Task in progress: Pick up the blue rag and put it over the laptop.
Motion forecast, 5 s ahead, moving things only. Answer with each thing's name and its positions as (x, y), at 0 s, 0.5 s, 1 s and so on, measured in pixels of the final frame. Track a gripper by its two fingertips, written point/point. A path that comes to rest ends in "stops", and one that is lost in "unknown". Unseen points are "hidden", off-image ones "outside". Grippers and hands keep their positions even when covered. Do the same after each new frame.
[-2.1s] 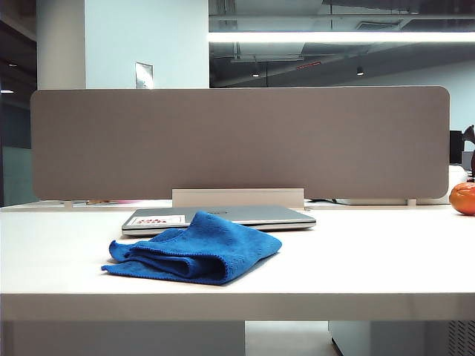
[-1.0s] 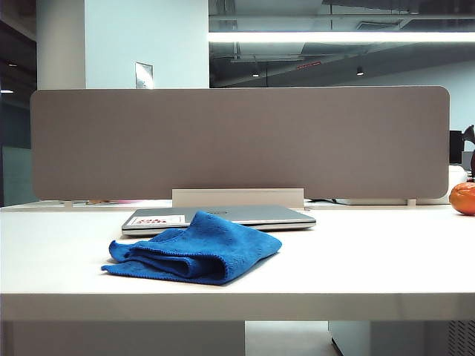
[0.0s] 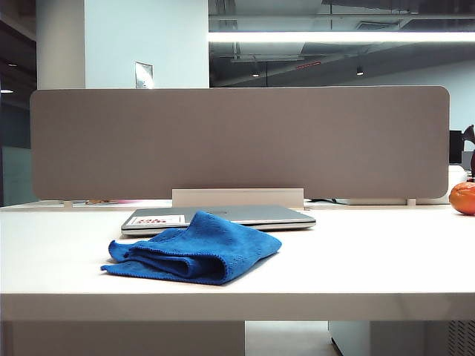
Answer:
blue rag: (195, 251) (195, 251) (195, 251) (195, 251) (195, 251) (195, 251) (195, 251) (196, 251) (200, 251) (209, 251) (211, 238)
robot's left gripper: outside outside (8, 84)/(8, 83) (88, 127)/(89, 126) (124, 178)/(141, 168) (128, 197)/(159, 182) (109, 232)/(155, 217) (113, 252)/(160, 235) (143, 253)/(188, 238) (161, 254)/(175, 251) (170, 249)/(172, 248)

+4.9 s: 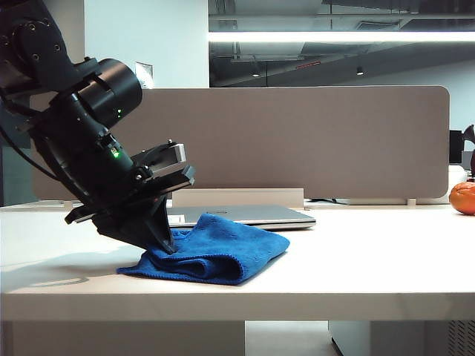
blue rag: (209, 251) (217, 201) (227, 150) (241, 164) (234, 188) (202, 197) (201, 205) stops
robot's left gripper: (168, 253)/(170, 253) (196, 178)/(197, 177) (212, 120)/(214, 119) (228, 137)/(229, 137) (220, 173)/(221, 173) (177, 186)/(193, 186) (164, 197)/(193, 198) (154, 161)/(177, 162) (143, 167)/(143, 167) (130, 112)/(130, 112) (102, 112)/(103, 112)

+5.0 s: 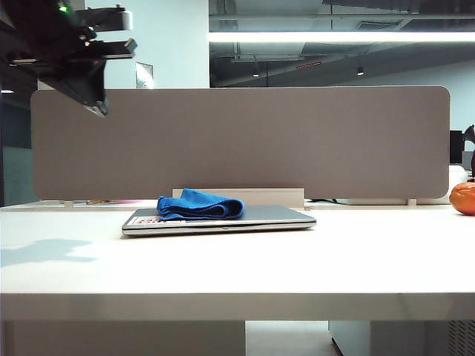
robot's left gripper: (103, 112)/(103, 112) (67, 97)/(68, 97) (30, 109)/(31, 109) outside outside outside outside outside outside outside outside

